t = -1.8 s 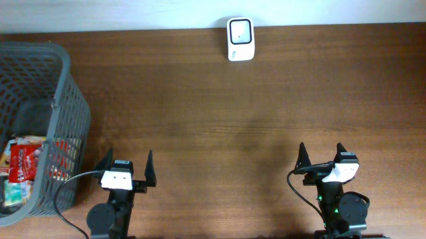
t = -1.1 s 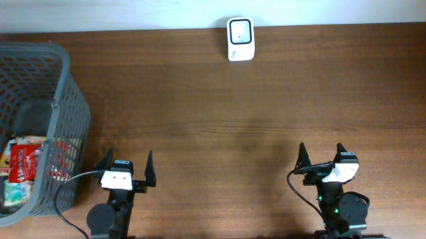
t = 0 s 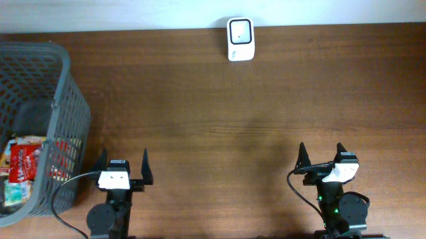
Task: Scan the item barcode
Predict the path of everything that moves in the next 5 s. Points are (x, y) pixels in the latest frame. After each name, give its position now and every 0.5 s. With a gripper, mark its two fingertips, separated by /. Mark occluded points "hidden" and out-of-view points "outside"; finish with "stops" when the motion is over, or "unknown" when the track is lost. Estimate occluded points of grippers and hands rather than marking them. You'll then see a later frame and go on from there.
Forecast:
red snack packet: (25, 163) (25, 163) (25, 163) (25, 163) (25, 163) (15, 137) (17, 99) (150, 108) (245, 127) (236, 124) (233, 122)
yellow snack bag: (30, 151) (30, 151) (30, 151) (30, 151) (30, 151) (32, 142) (34, 136) stops
robot's left gripper: (107, 150)/(144, 150) (92, 115)/(143, 132) outside/(47, 72) (1, 152)/(23, 121) (43, 166)/(52, 151) (24, 145)/(27, 140) outside/(1, 104) (202, 77)/(207, 77) (234, 107)/(246, 108) (231, 123)/(231, 123) (127, 43)/(161, 38)

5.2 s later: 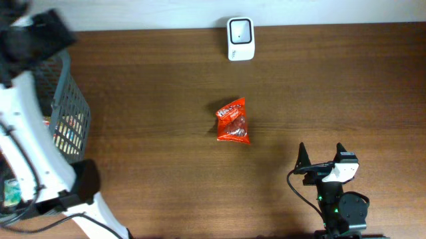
yellow snack bag: (35, 135) (36, 136) (37, 127) (15, 107) (128, 124) (254, 146) (263, 155) stops
small orange pack: hidden hidden hidden hidden hidden (35, 191) (35, 191) hidden hidden hidden (47, 166)
robot's left gripper: (13, 58)/(53, 32) (26, 147)/(45, 119) (49, 145)/(56, 133) outside (205, 84)/(206, 83) (209, 90)/(226, 91) (106, 75)/(148, 66) outside/(10, 116) (22, 195)/(40, 165) (44, 201)/(59, 176) (63, 186)/(63, 186)

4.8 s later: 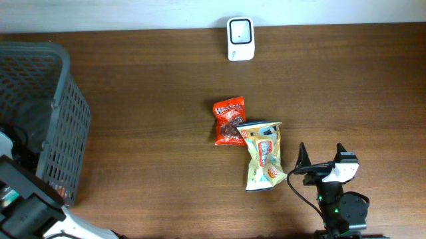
small orange pack: (53, 191) (39, 130) (150, 86) (204, 127) (204, 127) (204, 127) (204, 127) (204, 127) (204, 127) (204, 127) hidden
small teal tissue pack: (15, 192) (15, 192) (15, 192) (15, 192) (15, 192) hidden (23, 173) (80, 160) (173, 137) (212, 125) (208, 122)
robot's left gripper: (57, 194)/(63, 182) (37, 152)/(37, 152) (149, 74)/(149, 74) (195, 97)/(218, 96) outside/(13, 78) (17, 190)/(32, 164) (22, 189)/(22, 189) (6, 97)/(6, 97) (213, 109)/(213, 109) (191, 83)/(221, 82) (226, 133)/(226, 133)

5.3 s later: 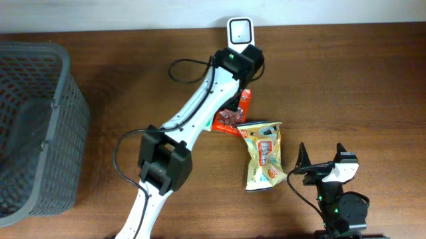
small orange pack: hidden hidden (194, 122) (198, 120) (202, 117) (197, 112) (192, 108) stops
small teal tissue pack: (206, 120) (204, 119) (202, 118) (205, 115) (207, 113) (202, 107) (202, 103) (212, 104) hidden (210, 100) (210, 100)
robot's left gripper: (213, 106)/(213, 106) (213, 125)/(213, 125) (187, 91)/(187, 91) (207, 112)/(207, 112) (204, 112)/(212, 112) (202, 101)/(202, 101) (192, 107)/(192, 107) (195, 92)/(221, 93) (257, 143)/(257, 143) (185, 79)/(219, 82) (139, 79)/(172, 75)
robot's right gripper: (303, 144)/(337, 144) (303, 144)/(337, 144) (303, 144)/(337, 144) (303, 144)/(337, 144) (303, 144)/(337, 144) (303, 144)/(337, 144) (303, 144)/(337, 144) (303, 144)/(337, 144) (303, 144)/(337, 144) (303, 144)/(337, 144) (314, 143)/(351, 128)

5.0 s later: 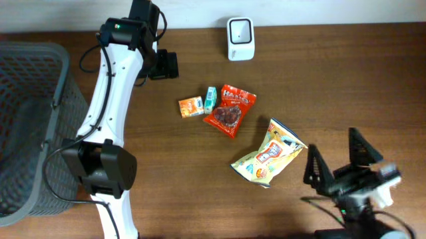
yellow snack bag: (270, 154) (270, 154) (266, 158) (266, 163) (264, 145) (266, 136) (273, 141) (278, 144) (278, 144) (278, 144) (273, 143)
robot's right gripper: (314, 143)/(351, 128) (278, 111)/(287, 115) (278, 143)/(280, 144) (262, 154)/(266, 155) (259, 170)/(264, 170) (261, 119)/(262, 119) (282, 128)/(293, 129) (274, 114)/(290, 116) (334, 87)/(374, 98) (294, 135)/(320, 149) (275, 133)/(295, 147)

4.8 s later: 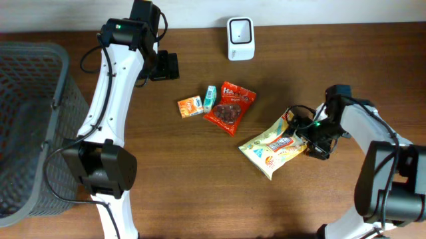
red snack packet: (230, 108) (230, 108) (230, 108) (230, 108) (230, 108) (230, 108) (229, 105) (233, 97) (235, 96) stops
yellow snack bag: (278, 144) (266, 142) (260, 142) (269, 149) (270, 151) (259, 144) (235, 137) (232, 133) (251, 133) (250, 136) (240, 143)
robot's right gripper: (283, 137)/(306, 154) (281, 140)/(281, 140) (284, 134)/(298, 140) (262, 145)/(290, 148) (251, 160)/(280, 154) (269, 153)/(278, 152) (214, 130)/(214, 130) (273, 130)/(278, 133) (250, 130)/(255, 130) (283, 104)/(312, 112) (244, 131)/(257, 133)

